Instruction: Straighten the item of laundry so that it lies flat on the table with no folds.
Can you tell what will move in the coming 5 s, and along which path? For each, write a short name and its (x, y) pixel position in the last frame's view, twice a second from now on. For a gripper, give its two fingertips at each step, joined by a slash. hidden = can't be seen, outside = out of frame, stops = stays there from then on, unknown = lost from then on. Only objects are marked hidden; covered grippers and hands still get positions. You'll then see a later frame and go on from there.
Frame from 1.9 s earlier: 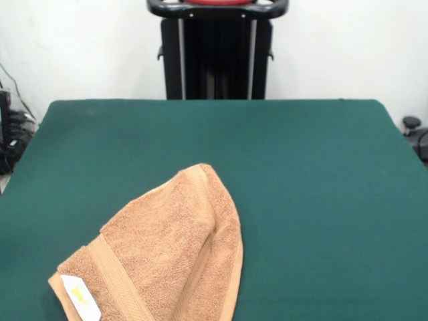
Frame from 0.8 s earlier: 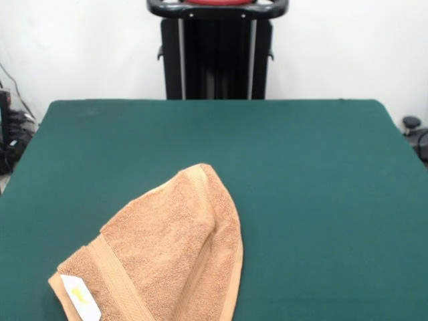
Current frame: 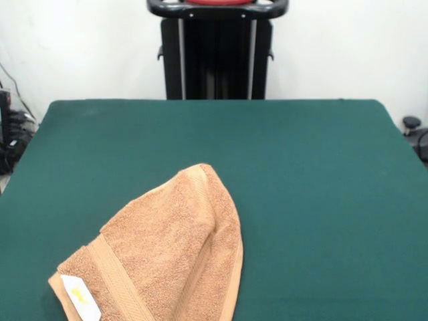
gripper: outside outside outside outside (10, 142)/outside (29, 145)/outside (46, 148)/(13, 144) (60, 156)/(27, 152) (63, 176)/(31, 172) (68, 198)/(38, 193) (64, 206)/(33, 200)

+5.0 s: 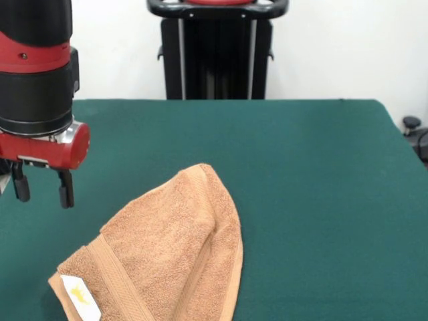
gripper: (64, 206)/(33, 201) (51, 199)/(18, 192) (23, 221)/outside (35, 233)/(1, 225) (52, 237)/(19, 230) (43, 254)/(8, 247) (39, 278)/(2, 269) (40, 284)/(2, 274) (47, 286)/(9, 275) (52, 285)/(14, 274) (76, 286)/(37, 275)

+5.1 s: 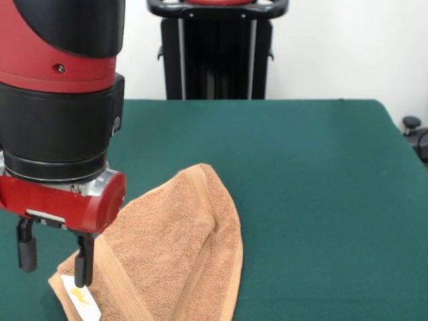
gripper: (78, 285)/(39, 274) (70, 281)/(30, 269) (66, 282)/(28, 270) (70, 282)/(33, 271) (77, 282)/(41, 271) (75, 286)/(40, 275) (81, 299)/(50, 288) (90, 306)/(62, 296) (88, 307)/(60, 297) (82, 303)/(54, 293) (63, 281)/(34, 270)

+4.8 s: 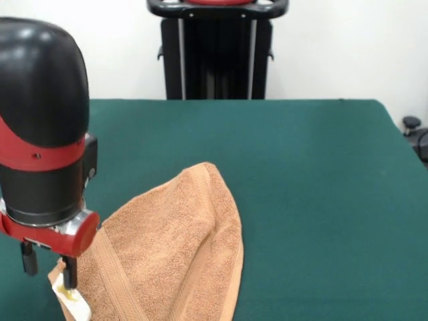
gripper: (70, 289)/(42, 279) (57, 277)/(27, 266) (57, 277)/(28, 266) (62, 278)/(33, 267) (61, 282)/(32, 271) (68, 286)/(40, 276) (68, 286)/(39, 275) (70, 286)/(40, 276) (73, 287)/(44, 277) (77, 289)/(47, 278) (96, 292)/(65, 282)

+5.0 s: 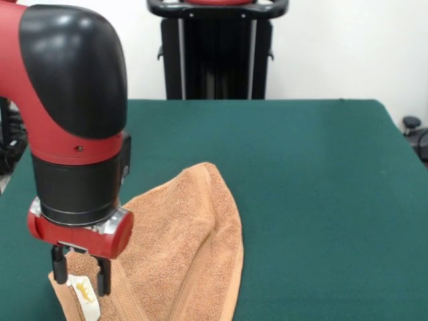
gripper: (98, 292)/(67, 282) (113, 294)/(82, 285) (113, 294)/(82, 285) (107, 294)/(76, 284) (92, 292)/(62, 282) (96, 300)/(68, 290) (95, 301)/(67, 292) (95, 301)/(67, 292) (93, 301)/(68, 292) (80, 296)/(80, 296) (78, 295)/(78, 295)

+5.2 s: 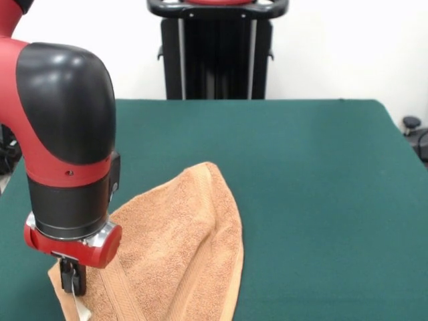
orange towel: (159, 256) (155, 254) (150, 251) (146, 245) (134, 240) (126, 236) (125, 235) (124, 236) (127, 242) stops
gripper: (78, 296)/(78, 296) (70, 283)/(70, 283) (55, 262)/(55, 262) (53, 229)/(53, 229) (48, 195)/(48, 195) (46, 161)/(46, 161) (63, 158)/(63, 158) (63, 152)/(63, 152) (59, 156)/(35, 146) (45, 154)/(22, 144) (45, 154)/(23, 144)

